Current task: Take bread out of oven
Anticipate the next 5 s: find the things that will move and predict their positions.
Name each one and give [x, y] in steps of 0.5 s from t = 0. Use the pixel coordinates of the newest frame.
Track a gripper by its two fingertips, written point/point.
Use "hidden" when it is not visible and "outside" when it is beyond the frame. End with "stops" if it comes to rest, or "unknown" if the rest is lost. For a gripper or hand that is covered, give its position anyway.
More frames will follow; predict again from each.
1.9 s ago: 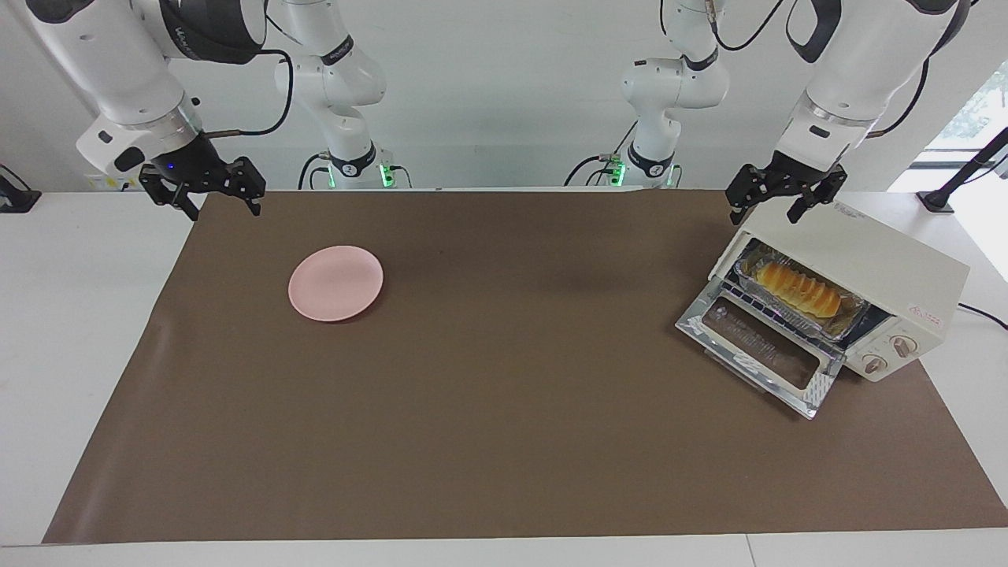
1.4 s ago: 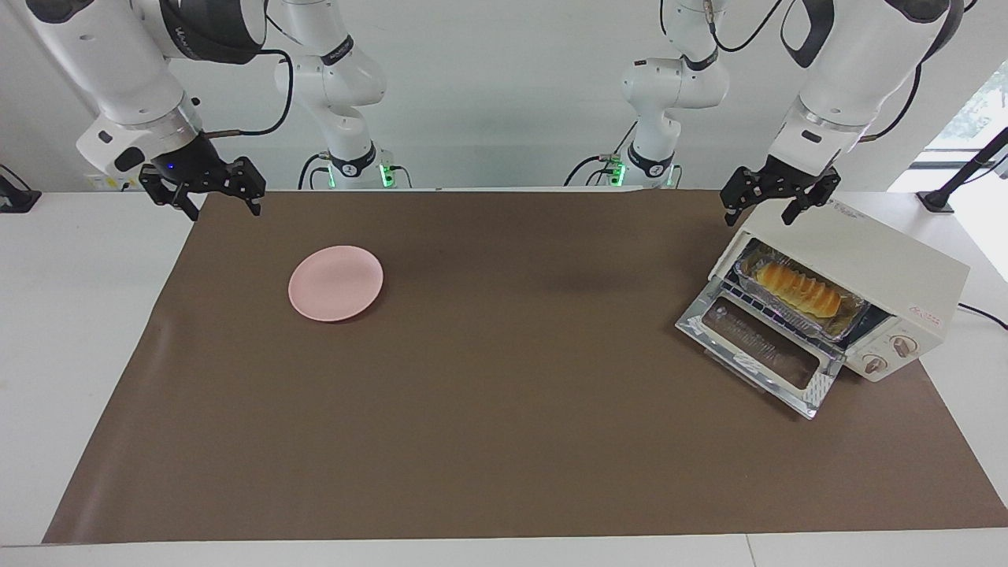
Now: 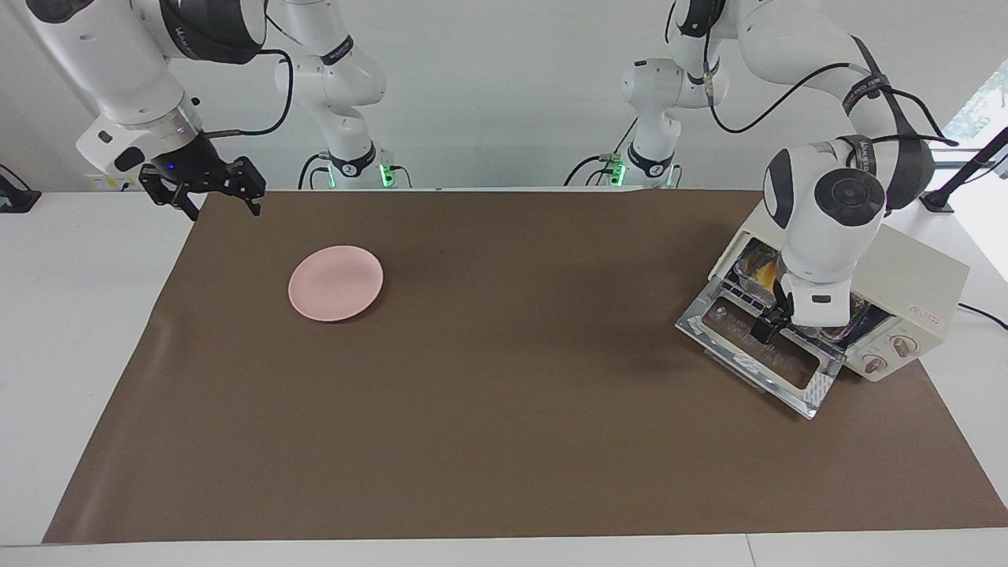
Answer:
yellow ridged bread: [799, 290] [799, 290] [798, 291] [783, 308] [724, 329] [613, 327] [565, 324] [547, 327] [539, 329] stops
foil tray: [797, 291] [797, 291] [796, 292] [784, 308] [723, 324] [616, 321] [565, 320] [545, 323] [535, 324] stops
robot's left gripper: [768, 339]/[803, 309] [772, 338]/[803, 308] [764, 341]/[788, 313] [761, 327]/[763, 326] [693, 348]/[693, 348] [564, 327]/[565, 327] [507, 333]/[508, 333] [504, 331]/[505, 331] [504, 339]/[548, 334] [680, 303]/[730, 289] [728, 223]/[781, 213]
robot's right gripper: [197, 216]/[255, 211] [197, 216]/[255, 211] [198, 216]/[255, 211] [198, 215]/[255, 210] [200, 211]/[256, 206] [200, 211]/[257, 206] [200, 211]/[257, 206] [203, 211]/[259, 206] [212, 215]/[269, 210] [313, 249]/[367, 246] [407, 284]/[457, 282]

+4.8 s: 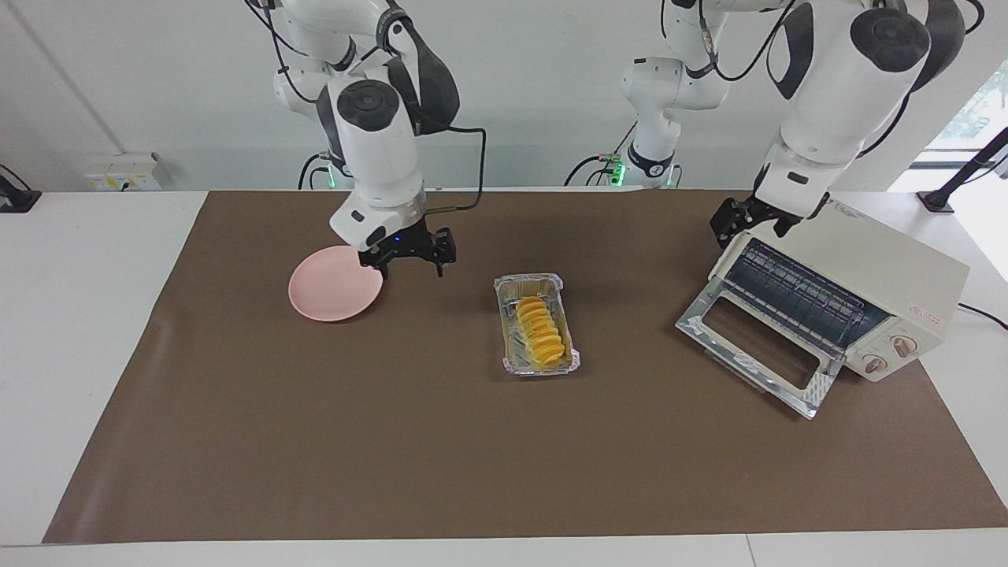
yellow ridged bread: [539, 329] [539, 329] [539, 329] [539, 329] [539, 329] [537, 330] [516, 337] [410, 370] [326, 397] [319, 404] [321, 406]
foil tray: [535, 324] [535, 324] [535, 324] [535, 324] [535, 324] [535, 325] [515, 332] [404, 365] [317, 392] [306, 399] [306, 402]
robot's left gripper: [725, 246]/[777, 235] [734, 205]/[787, 195] [735, 190]/[790, 185] [737, 190]/[793, 187] [726, 203]/[779, 201] [732, 199]/[784, 196] stops
robot's right gripper: [386, 275]/[436, 273] [451, 306]/[497, 305] [465, 325]/[510, 324] [472, 329]/[515, 327] [480, 333]/[510, 331] [500, 332]/[501, 332] [484, 330]/[485, 330] [357, 366]/[358, 366] [279, 394]/[280, 394] [268, 399]/[288, 398] [251, 386]/[303, 380]

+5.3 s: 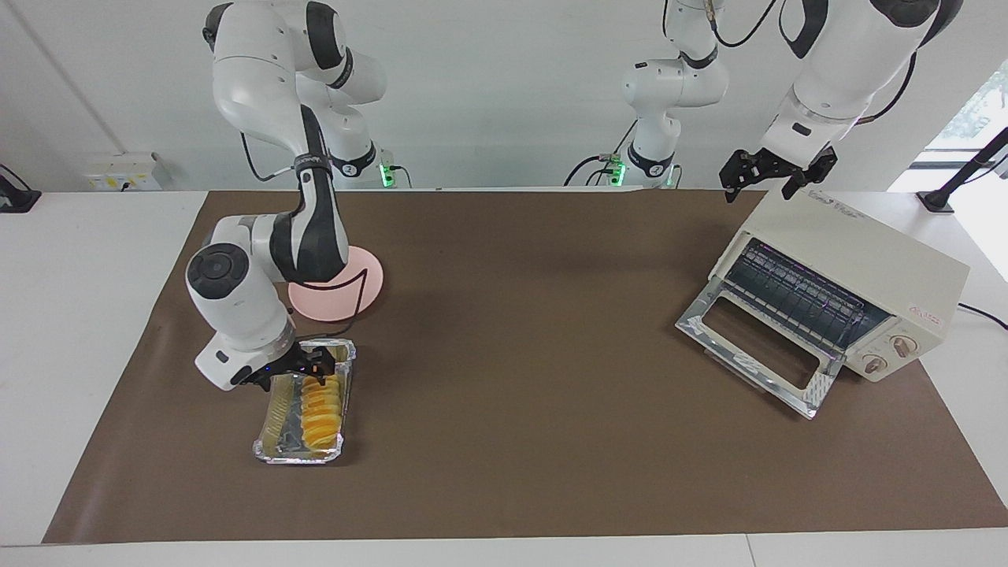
yellow ridged bread: [321, 406] [321, 406] [320, 406] [318, 406] [315, 399] [309, 391] [318, 328] [327, 271] [334, 274] [339, 278] [344, 280]
robot's right gripper: [270, 386]/[321, 381] [283, 396]/[333, 392] [288, 403]/[334, 399] [307, 403]/[319, 403] [309, 396]/[313, 396] [298, 363]/[303, 363] [305, 291]/[310, 291] [324, 263]/[328, 263] [333, 270]/[337, 270] [329, 272]/[342, 272] [298, 262]/[342, 262]

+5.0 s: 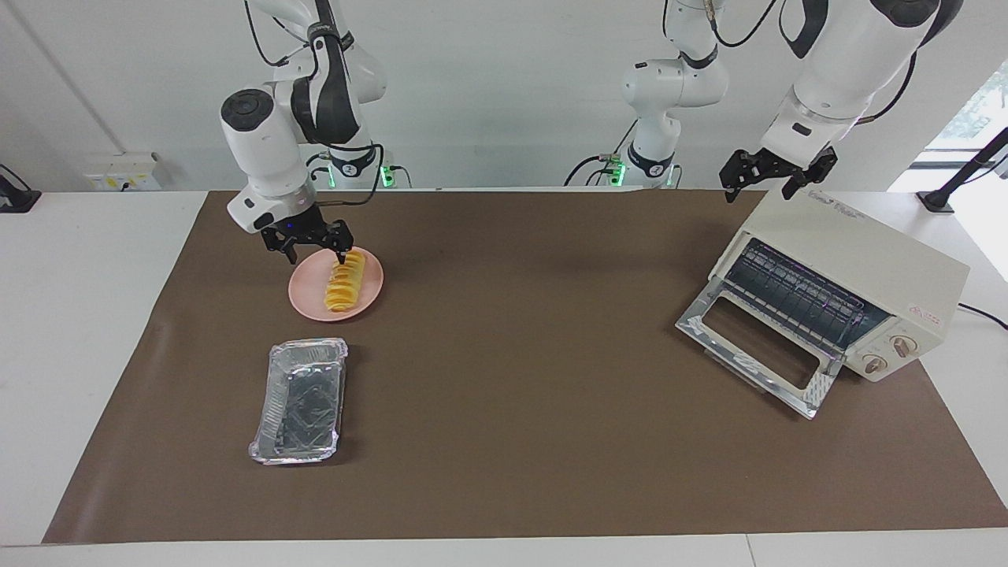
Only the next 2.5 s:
robot's right gripper: [296, 261]/[340, 261] [258, 234]/[309, 230] [211, 184]/[269, 178] [204, 196]/[263, 191] stops

